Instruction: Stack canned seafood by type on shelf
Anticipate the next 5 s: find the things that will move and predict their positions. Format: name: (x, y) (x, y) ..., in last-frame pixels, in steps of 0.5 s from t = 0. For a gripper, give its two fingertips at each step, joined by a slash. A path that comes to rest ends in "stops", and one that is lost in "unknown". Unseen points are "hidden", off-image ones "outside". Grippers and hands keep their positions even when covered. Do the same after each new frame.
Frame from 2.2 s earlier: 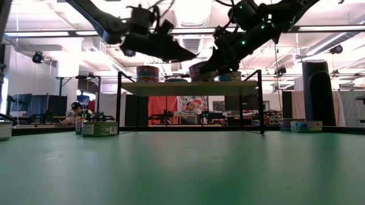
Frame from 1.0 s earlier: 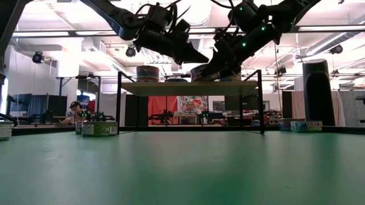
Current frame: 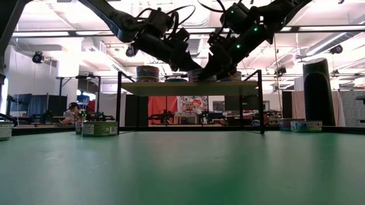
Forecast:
robot's left gripper: (203, 72)/(203, 72) (201, 76)/(201, 76) (200, 78)/(200, 78) (211, 61)/(211, 61) (216, 80)/(216, 80) (213, 84)/(213, 84) (214, 78)/(214, 78) (207, 22)/(207, 22) outside (84, 2)/(84, 2) outside
robot's right gripper: (198, 84)/(205, 86) (202, 85)/(208, 87) (206, 87)/(211, 88) (202, 90)/(208, 90) (202, 88)/(207, 90) (213, 90)/(217, 91) (224, 78)/(227, 81) (229, 74)/(231, 77) (223, 59)/(222, 67) (189, 23)/(188, 46) (130, 3)/(142, 45)

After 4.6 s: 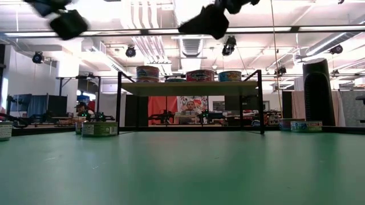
red tuna can: hidden hidden hidden hidden hidden hidden (30, 150) (98, 161) (121, 163) (90, 155) (103, 140)
robot's left gripper: (49, 1)/(49, 1) outside outside outside outside outside outside outside outside outside outside
robot's right gripper: (178, 6)/(177, 37) outside/(127, 46) (65, 31)/(112, 61) (73, 32)/(117, 62) (78, 38)/(121, 66) (58, 2)/(113, 60) outside/(118, 75) (170, 90)/(207, 133) (153, 123)/(201, 143) (75, 146)/(135, 159) (94, 117)/(133, 127)

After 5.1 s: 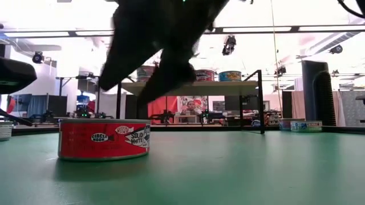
red tuna can: (104, 140) (104, 140) (104, 140) (104, 140) (106, 139) (117, 137) (119, 137) (117, 137) (100, 138) (64, 140) (27, 142)
robot's left gripper: outside outside outside (24, 126)/(23, 126) (70, 139)/(70, 139) (73, 131)/(73, 131) (55, 138)/(55, 138) (55, 137)/(55, 137) (43, 141)/(43, 141) outside (5, 165)/(5, 165)
robot's right gripper: (100, 99)/(134, 111) (205, 109)/(224, 104) (174, 114)/(191, 135) (158, 105)/(171, 120) (158, 109)/(167, 117) (151, 115)/(163, 113) (154, 120)/(167, 111) (156, 130)/(173, 119) (134, 141)/(150, 132) (119, 146)/(136, 136) (24, 179)/(76, 161)

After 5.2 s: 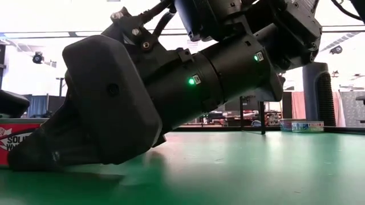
red tuna can: (13, 143) (11, 143) (60, 98) (109, 53) (164, 33) (195, 35) (199, 45) (198, 55) (201, 62) (200, 64) (197, 65)
robot's left gripper: (7, 159)/(7, 159) (19, 151)/(19, 151) (27, 145)/(27, 145) (47, 88)/(47, 88) (107, 83)/(107, 83) (151, 64)/(151, 64) (165, 41)/(165, 41) (173, 34)/(173, 34) (188, 35)/(188, 35) (195, 42)/(195, 42) (201, 49)/(201, 49)
robot's right gripper: (18, 172)/(74, 156) (17, 159)/(73, 149) (20, 156)/(72, 146) (72, 86)/(101, 89) (164, 44)/(180, 45) (190, 42)/(205, 47) (190, 52)/(202, 58) (191, 58)/(203, 65) (194, 68)/(206, 73) (191, 73)/(204, 79) (189, 75)/(202, 80)

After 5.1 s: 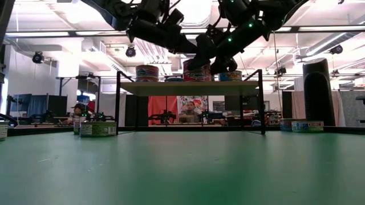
robot's left gripper: (201, 51)/(201, 51) (199, 63)/(199, 63) (197, 66)/(197, 66) (205, 54)/(205, 54) (204, 70)/(204, 70) (203, 73)/(203, 73) stops
robot's right gripper: (189, 76)/(202, 81) (189, 78)/(201, 82) (188, 78)/(201, 82) (188, 78)/(201, 83) (190, 79)/(202, 84) (190, 79)/(202, 84) (190, 79)/(202, 84) (194, 86)/(205, 89) (194, 80)/(205, 84) (197, 85)/(205, 84) (203, 93)/(212, 92)

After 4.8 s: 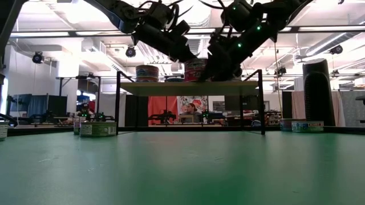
red tuna can: (198, 76) (199, 76) (199, 76) (199, 76) (198, 75) (200, 75) (204, 75) stops
red tuna can: (198, 64) (200, 64) (201, 64) (199, 63) (198, 63) (197, 63) (203, 64) stops
robot's left gripper: (201, 75)/(201, 75) (203, 73)/(203, 73) (204, 64)/(204, 64) (184, 51)/(184, 51) (174, 63)/(174, 63) (185, 76)/(185, 76) (192, 79)/(192, 79) (192, 77)/(192, 77) (171, 72)/(171, 72) (84, 106)/(84, 106) (18, 131)/(16, 131)
robot's right gripper: (197, 86)/(207, 90) (205, 92)/(213, 91) (213, 79)/(222, 80) (216, 79)/(225, 80) (216, 79)/(226, 81) (205, 78)/(218, 79) (208, 82)/(223, 80) (208, 84)/(223, 82) (206, 86)/(219, 85) (220, 85)/(235, 91) (208, 64)/(230, 86)

